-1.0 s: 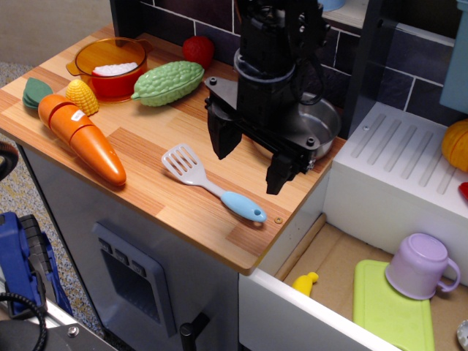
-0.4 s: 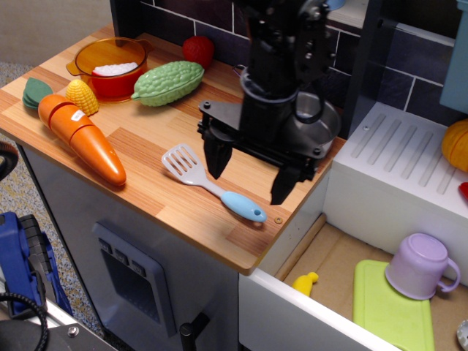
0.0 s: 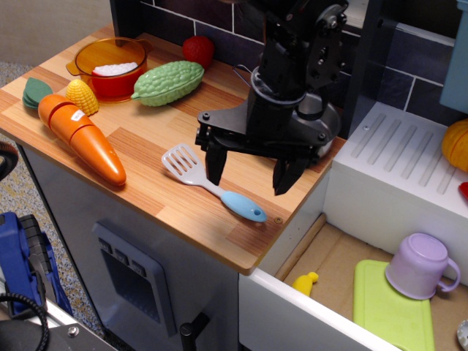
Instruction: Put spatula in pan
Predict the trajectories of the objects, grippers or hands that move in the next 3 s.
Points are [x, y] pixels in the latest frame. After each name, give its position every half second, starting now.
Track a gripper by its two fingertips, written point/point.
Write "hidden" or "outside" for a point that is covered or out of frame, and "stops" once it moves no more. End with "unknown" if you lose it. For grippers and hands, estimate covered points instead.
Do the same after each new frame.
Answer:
white spatula with blue handle: [211, 184] [211, 184] [211, 184] [217, 184] [222, 190] [242, 156] [262, 121]
black robot gripper: [214, 184]/[279, 194] [216, 190]/[278, 192] [218, 208]/[277, 205] [225, 212]/[263, 208] [221, 223]/[246, 221] [236, 187]/[262, 189] [252, 151]/[279, 156]

